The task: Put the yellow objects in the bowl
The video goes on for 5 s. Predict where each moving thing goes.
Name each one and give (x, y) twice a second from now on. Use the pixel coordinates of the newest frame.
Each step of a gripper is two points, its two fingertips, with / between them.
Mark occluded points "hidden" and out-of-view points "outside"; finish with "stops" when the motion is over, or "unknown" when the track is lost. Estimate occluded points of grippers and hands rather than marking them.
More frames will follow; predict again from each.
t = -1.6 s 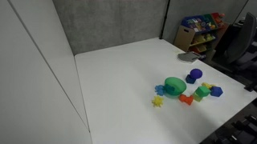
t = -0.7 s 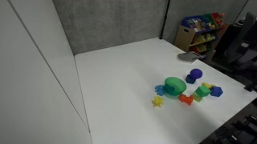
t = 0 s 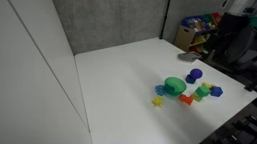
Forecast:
yellow star-shaped toy: (157, 101) (157, 101) (157, 101) (157, 101) (157, 101) (157, 101) (157, 101) (158, 101) (157, 98) (159, 88) (166, 77)
gripper: (217, 55)/(205, 59) (201, 64)/(189, 67) (194, 78)/(181, 82) (186, 87)/(173, 92) (174, 89)/(161, 93) (167, 93)/(155, 96) (164, 96)/(154, 99) (161, 97)/(156, 99) (158, 95)/(157, 95) (159, 85)/(158, 85) (169, 71)/(167, 71)

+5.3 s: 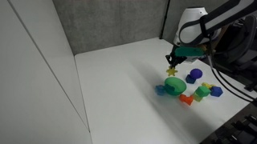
yellow star-shaped toy: (171, 72) (175, 85) stops
gripper: (173, 68)/(172, 68) (180, 67)/(171, 67) (193, 66)/(179, 67) (202, 67)/(190, 70) (205, 72)/(192, 75) (205, 71)/(193, 74) (211, 68)/(199, 70) (212, 70)/(202, 73) (211, 74)/(203, 77) (210, 77)/(202, 81) (211, 80)/(203, 84)

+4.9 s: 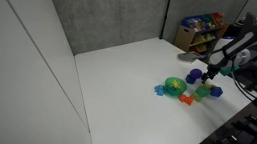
elongated yellow toy: (208, 86) (209, 86) (209, 86) (211, 85) (213, 82) (215, 79) (208, 78) (198, 79) (188, 79) (179, 82) (176, 84)
gripper: (211, 79)/(203, 83) (211, 82)/(204, 86) (210, 83)/(203, 88) (207, 83)/(203, 86) (207, 77)/(203, 80) (211, 76)/(207, 78) (212, 76)/(208, 79) (199, 75)/(195, 79) (185, 76)/(181, 79) (177, 75)/(172, 78) (182, 70)/(173, 74)

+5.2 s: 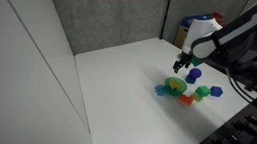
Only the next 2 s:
gripper: (186, 68)/(176, 73) (202, 63)/(191, 67) (224, 59)/(214, 64) (240, 52)/(229, 57) (252, 45)/(242, 50)

